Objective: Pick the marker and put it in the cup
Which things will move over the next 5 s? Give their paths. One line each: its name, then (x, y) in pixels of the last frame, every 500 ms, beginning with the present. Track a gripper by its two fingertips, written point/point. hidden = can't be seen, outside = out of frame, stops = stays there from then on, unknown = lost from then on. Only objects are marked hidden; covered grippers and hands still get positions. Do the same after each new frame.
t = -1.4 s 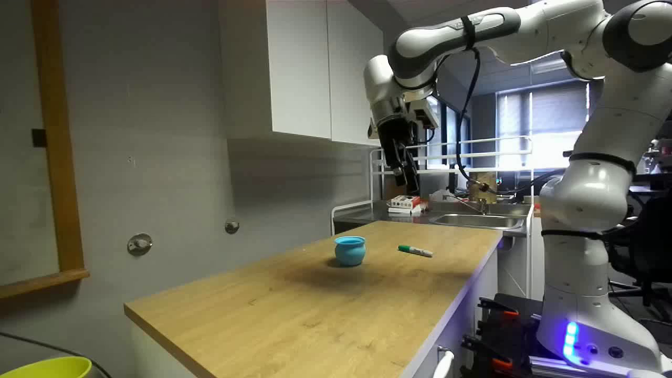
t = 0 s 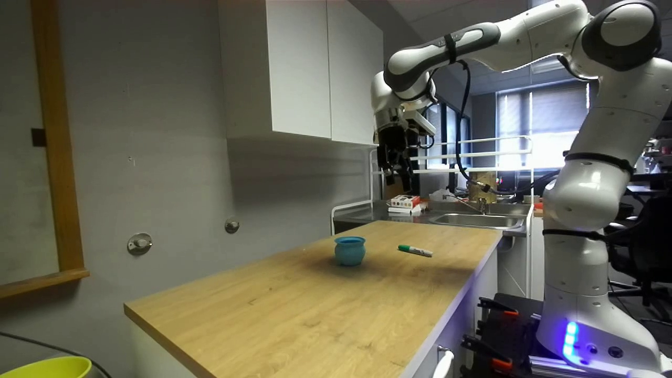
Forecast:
green-capped marker: (415, 251) (415, 251) (415, 251) (415, 251) (415, 251) (415, 251) (415, 251) (412, 250) (410, 246) (401, 230) (376, 201)
gripper: (407, 191)/(392, 185) (403, 199)/(385, 196) (406, 215)/(388, 217) (409, 226)/(391, 230) (411, 233)/(393, 238) (413, 242)/(394, 246) (417, 250)/(397, 254) (416, 254)/(403, 256) (412, 254)/(410, 254) (405, 242)/(403, 242) (376, 209)/(374, 208)

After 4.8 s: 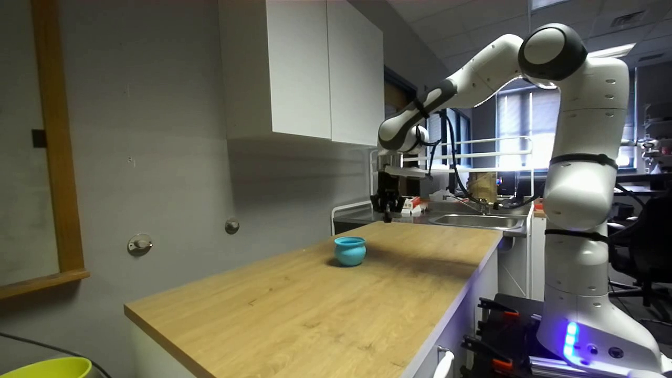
green-capped marker: (390, 214) (363, 191) (350, 194) (346, 209) (346, 220) (345, 227) (345, 227) (345, 229) (343, 233) (341, 239) (339, 245)
gripper: (389, 223)/(387, 223) (359, 193)/(356, 192) (341, 194)/(339, 194) (343, 211)/(340, 211) (343, 219)/(341, 219) (341, 226)/(338, 226) (340, 226)/(338, 226) (341, 228)/(339, 229) (341, 232)/(338, 232) (346, 230)/(331, 233) (349, 228)/(327, 233)

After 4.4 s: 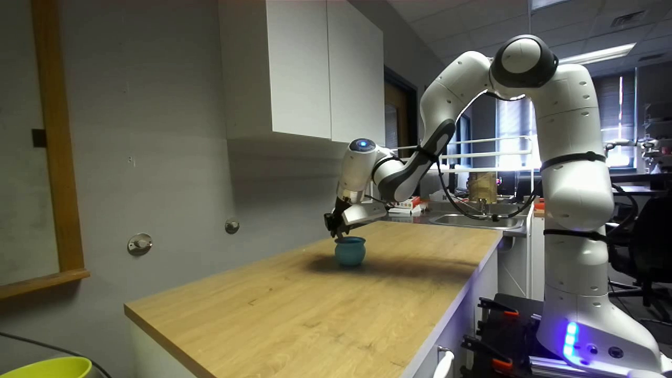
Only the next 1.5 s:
green-capped marker: (341, 238) (339, 244) (337, 250) (335, 254)

